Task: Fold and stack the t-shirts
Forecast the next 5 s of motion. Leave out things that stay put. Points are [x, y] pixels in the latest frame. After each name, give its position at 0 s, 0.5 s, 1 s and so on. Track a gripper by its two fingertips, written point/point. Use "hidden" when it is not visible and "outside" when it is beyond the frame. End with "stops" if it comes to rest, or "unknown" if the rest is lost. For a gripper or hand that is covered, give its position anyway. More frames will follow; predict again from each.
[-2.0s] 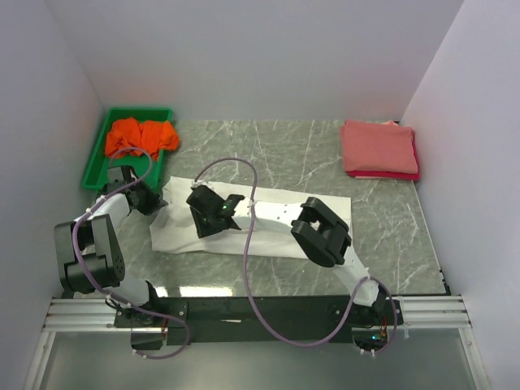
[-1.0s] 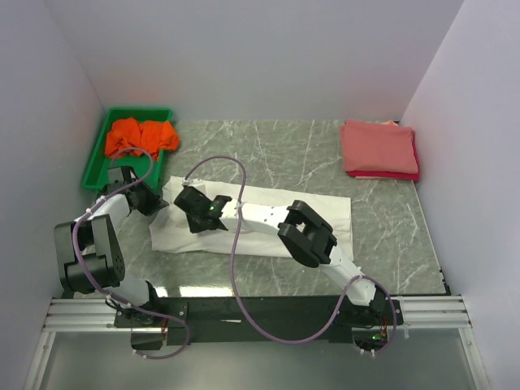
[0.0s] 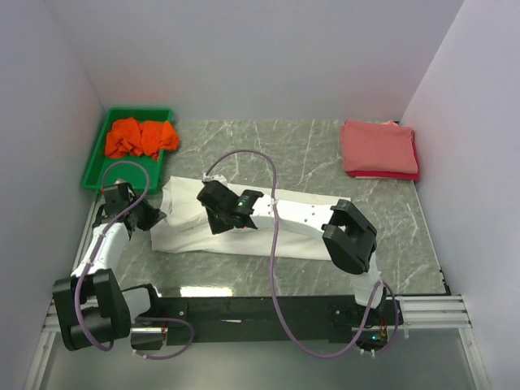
robot's left gripper: [164, 214]/[164, 214] [165, 207]/[165, 207] [166, 206]/[166, 206] [166, 204]/[166, 204] [165, 204]/[165, 204] [164, 203]/[164, 203] [162, 203]/[162, 203] [165, 217]/[165, 217] [168, 231]/[168, 231] [161, 241]/[168, 232] [167, 216]/[177, 206]
robot's right gripper: [215, 228]/[215, 228] [201, 224]/[201, 224] [191, 225]/[198, 223] [195, 226]/[201, 224] [198, 226]/[200, 225] [200, 226]/[200, 226] [208, 214]/[208, 214] [220, 229]/[220, 229] [224, 231]/[224, 231] [226, 240]/[230, 238] [256, 219]/[263, 217]

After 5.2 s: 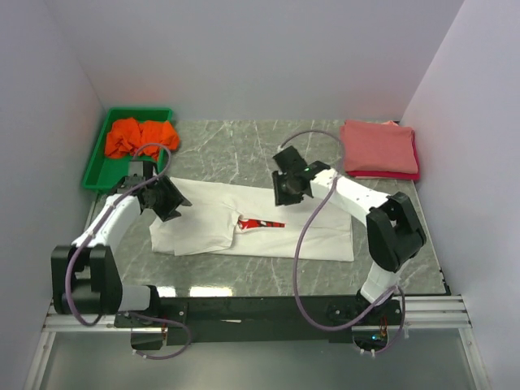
white t-shirt with red print: [248, 222] [249, 219] [261, 214] [264, 216] [265, 218] [266, 220] [262, 215] [258, 208] [255, 204] stops
robot's left gripper: [181, 213]/[190, 204] [194, 213]/[202, 206] [210, 184]/[220, 178] [241, 165]/[249, 161] [230, 161]/[240, 156] [223, 177]/[232, 171] [233, 159]/[242, 154] [237, 151]/[248, 145] [219, 156]/[234, 150] [198, 235]/[216, 231] [199, 256]/[217, 252]
robot's right gripper: [276, 204]/[284, 203] [296, 206]/[302, 207] [299, 220]/[305, 222] [295, 247]/[302, 249] [297, 243]/[304, 245] [290, 255]/[297, 256] [266, 253]/[272, 254] [260, 241]/[267, 241] [275, 263]/[283, 263] [282, 277]/[291, 277] [282, 287]/[287, 286]

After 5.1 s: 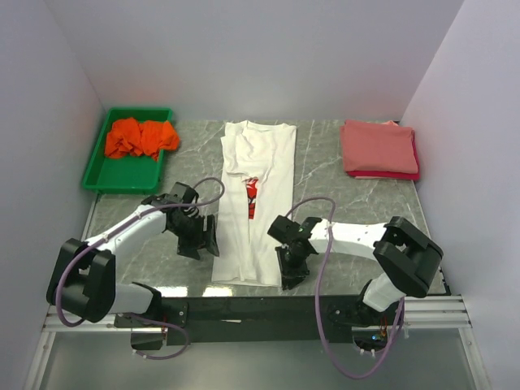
white t-shirt with red print: [255, 204] [255, 204] [255, 204] [255, 204] [256, 203] [256, 201] [257, 195] [257, 189] [257, 183] [257, 175] [256, 172]
robot's left gripper: [201, 258]/[218, 254] [203, 276]/[221, 272] [205, 279]/[220, 277] [210, 279]/[219, 278] [217, 278]/[217, 278] [217, 267]/[217, 267] [223, 249]/[223, 249] [227, 236]/[227, 236] [227, 211]/[227, 211] [222, 184]/[222, 184] [223, 179]/[223, 179]
robot's right gripper: [283, 288]/[287, 288] [284, 290]/[287, 290] [284, 290]/[287, 290] [284, 289]/[288, 289] [287, 289]/[287, 289] [292, 286]/[292, 286] [291, 264]/[291, 264] [288, 241]/[288, 241] [287, 218]/[287, 218] [289, 194]/[289, 194] [290, 190]/[290, 190]

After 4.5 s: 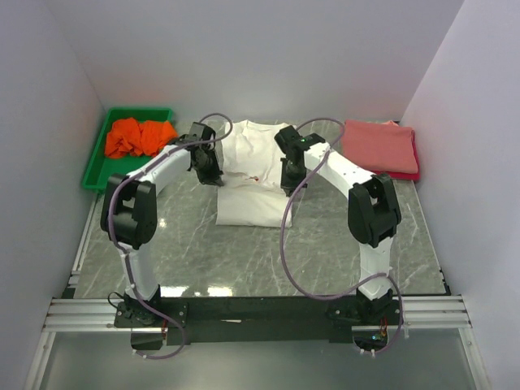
robot's left gripper: [222, 185]/[222, 185] [223, 180]/[223, 180] [218, 175]/[227, 170] [208, 180]/[222, 173] [213, 201]/[226, 195] [213, 208]/[220, 206] [213, 213]/[219, 211] stops
robot's right gripper: [289, 195]/[289, 195] [290, 190]/[290, 190] [287, 183]/[296, 184] [286, 187]/[295, 189] [270, 182]/[278, 184] [267, 184]/[275, 186] [272, 159]/[280, 162] [280, 173]/[290, 177] [276, 216]/[285, 218] [279, 219]/[289, 222] [283, 222]/[287, 224]

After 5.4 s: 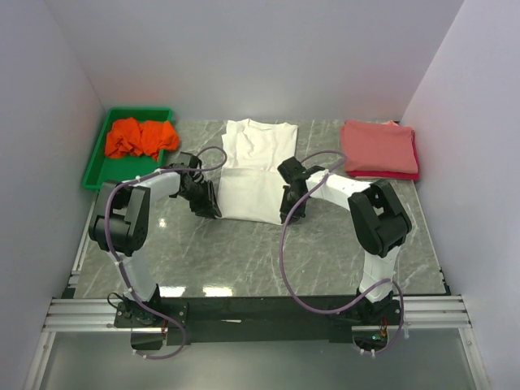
white t-shirt with red print: [256, 171] [256, 171] [256, 171] [257, 172] [257, 176] [256, 192] [258, 194] [261, 190] [261, 186] stops
robot's left gripper: [216, 217]/[221, 216] [220, 217]/[220, 217] [216, 216]/[216, 216] [215, 214]/[215, 214] [213, 206]/[213, 206] [207, 216]/[207, 216] [213, 206]/[213, 206] [223, 179]/[223, 179] [224, 162]/[224, 162] [221, 160]/[221, 160] [202, 163]/[214, 154]
robot's right gripper: [283, 223]/[285, 223] [284, 223]/[285, 223] [285, 223]/[285, 223] [287, 223]/[287, 223] [292, 219]/[292, 219] [294, 232]/[294, 232] [301, 220]/[301, 220] [307, 185]/[307, 185] [302, 164]/[302, 164] [295, 164]/[295, 164] [292, 156]/[307, 161]

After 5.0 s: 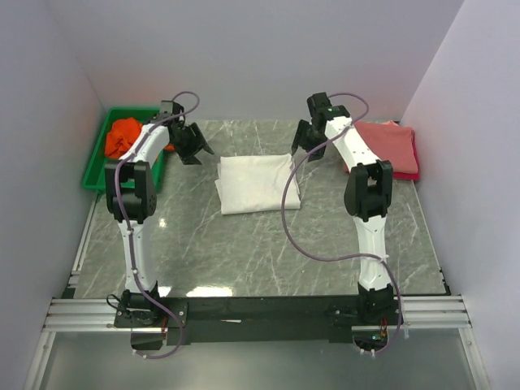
white t-shirt with red print: [258, 184] [258, 184] [258, 184] [258, 184] [257, 185] [255, 185] [275, 176] [319, 156] [342, 143] [354, 132] [362, 124]
robot's left gripper: [202, 163]/[214, 154] [208, 178]/[220, 170] [214, 185]/[225, 179] [222, 187]/[222, 187] [223, 187]/[223, 187] [223, 188]/[224, 188] [217, 186]/[228, 179] [213, 187]/[224, 179] [210, 192]/[222, 185] stops
robot's right gripper: [292, 156]/[307, 161] [291, 174]/[310, 181] [290, 176]/[307, 185] [289, 177]/[303, 186] [278, 178]/[290, 186] [270, 186]/[273, 187] [295, 176]/[295, 176] [338, 143]/[338, 143] [356, 128]/[357, 128] [363, 116]/[364, 116] [375, 113]/[376, 113]

